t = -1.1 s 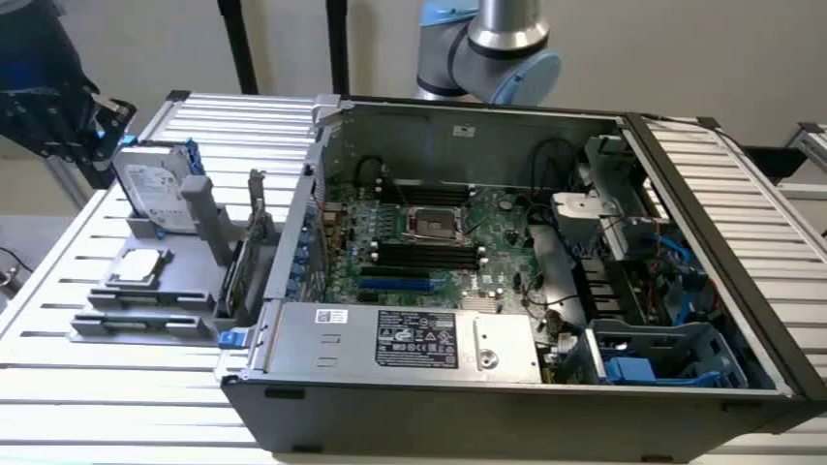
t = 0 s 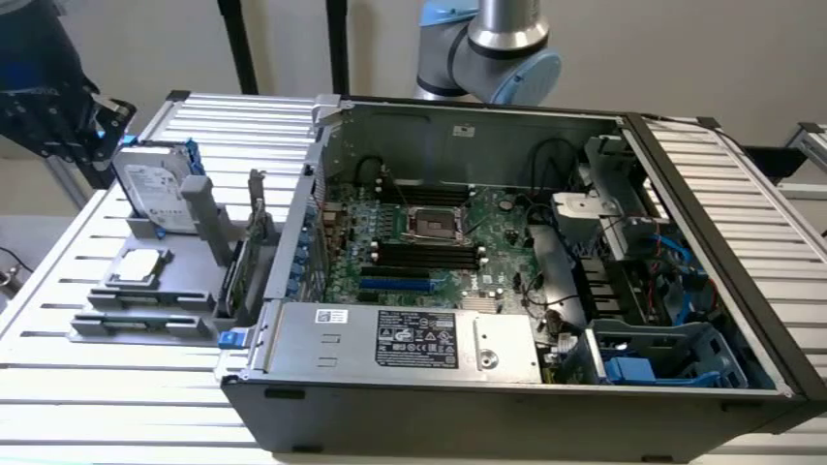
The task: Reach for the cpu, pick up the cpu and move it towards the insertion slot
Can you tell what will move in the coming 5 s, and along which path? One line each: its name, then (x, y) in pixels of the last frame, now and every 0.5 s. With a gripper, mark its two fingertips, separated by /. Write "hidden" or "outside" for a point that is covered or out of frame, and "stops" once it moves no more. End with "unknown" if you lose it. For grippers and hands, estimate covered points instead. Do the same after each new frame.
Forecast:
black two-finger gripper: (99, 186)/(109, 182) (97, 185)/(106, 181) (94, 184)/(104, 180) (91, 183)/(101, 179) (88, 182)/(100, 178) (85, 182)/(102, 179) (82, 181)/(103, 180) (77, 181)/(107, 181) (67, 179)/(115, 180) (59, 177)/(121, 178) (63, 183)/(125, 185)

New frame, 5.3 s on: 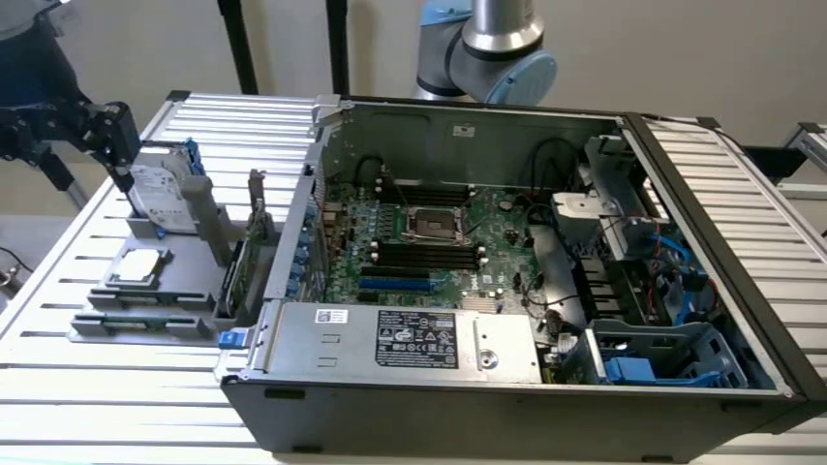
black two-finger gripper: (66, 187)/(127, 190) (70, 194)/(130, 196) (74, 200)/(133, 203) (77, 207)/(136, 209) (80, 213)/(138, 216) (82, 220)/(140, 222) (84, 227)/(142, 230) (87, 233)/(144, 236) (90, 239)/(146, 242) (93, 247)/(149, 248) (97, 252)/(151, 253)

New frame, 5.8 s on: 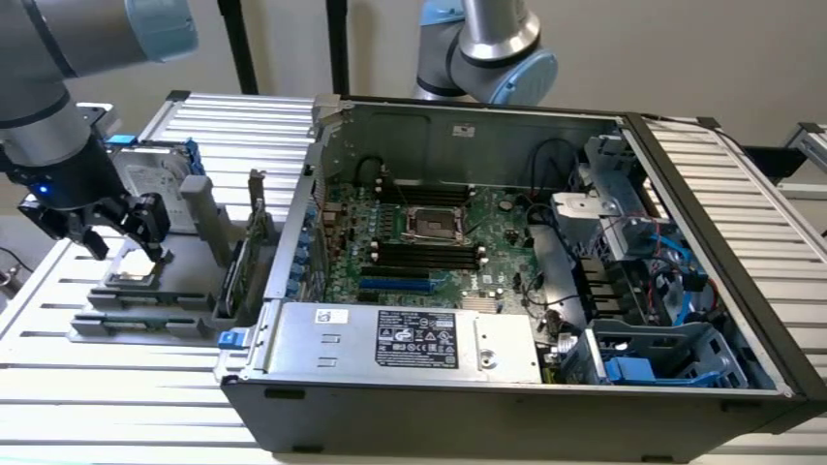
black two-finger gripper: (102, 258)/(156, 260) (106, 261)/(158, 263) (109, 264)/(159, 266) (111, 266)/(160, 267) (111, 266)/(160, 267) (111, 266)/(160, 267) (113, 266)/(160, 268) (114, 267)/(159, 269) stops

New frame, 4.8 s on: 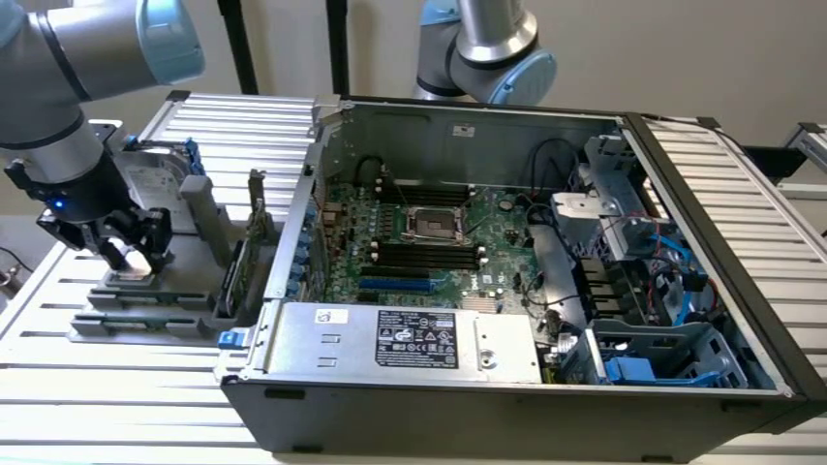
square silver CPU: (136, 265) (136, 265) (136, 265) (133, 264) (129, 257) (124, 251) (121, 239) (117, 228) (121, 216) (127, 204) (136, 192)
black two-finger gripper: (120, 269)/(156, 270) (120, 269)/(156, 270) (120, 269)/(156, 270) (118, 266)/(155, 267) (113, 260)/(151, 261) (109, 253)/(147, 254) (104, 242)/(145, 244) (100, 231)/(143, 233) (103, 219)/(147, 222) (109, 207)/(154, 209) (116, 194)/(163, 196)

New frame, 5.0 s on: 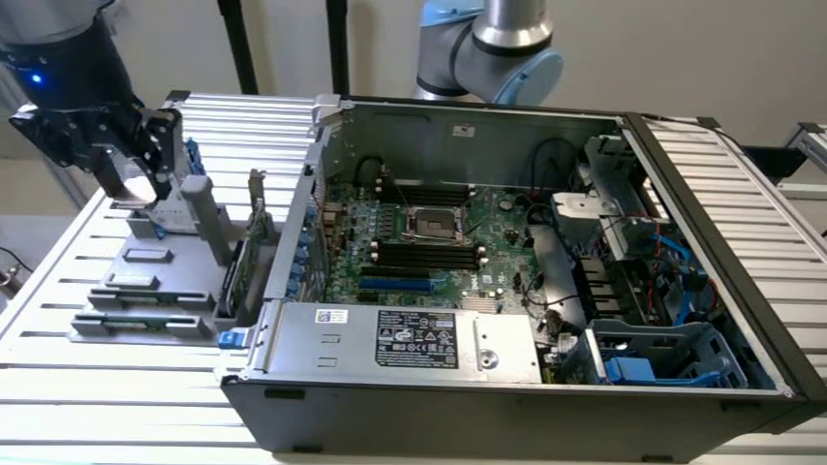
square silver CPU: (136, 192) (151, 179) (168, 168) (187, 162) (208, 157) (231, 151) (255, 149) (278, 149) (302, 150) (326, 151) (349, 153)
black two-finger gripper: (116, 194)/(163, 196) (130, 180)/(178, 183) (146, 169)/(196, 172) (165, 163)/(216, 165) (186, 157)/(237, 160) (207, 152)/(258, 155) (230, 151)/(282, 153) (254, 151)/(305, 153) (277, 152)/(328, 155) (300, 154)/(352, 157) (323, 157)/(374, 160)

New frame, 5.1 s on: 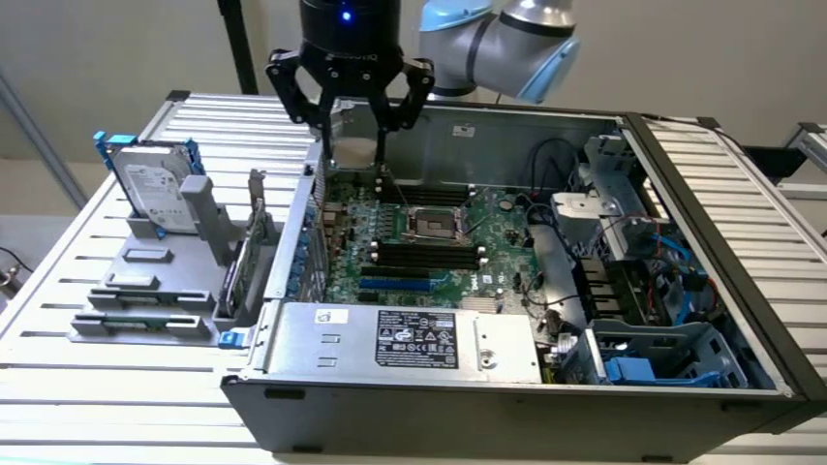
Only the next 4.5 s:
square silver CPU: (354, 154) (377, 156) (399, 157) (416, 154) (429, 148) (442, 142) (449, 137) stops
black two-finger gripper: (328, 158)/(379, 161) (352, 160)/(402, 163) (375, 161)/(424, 164) (392, 158)/(440, 160) (406, 152)/(452, 154) (420, 146)/(464, 148) (428, 141)/(471, 144) (432, 138)/(475, 140) stops

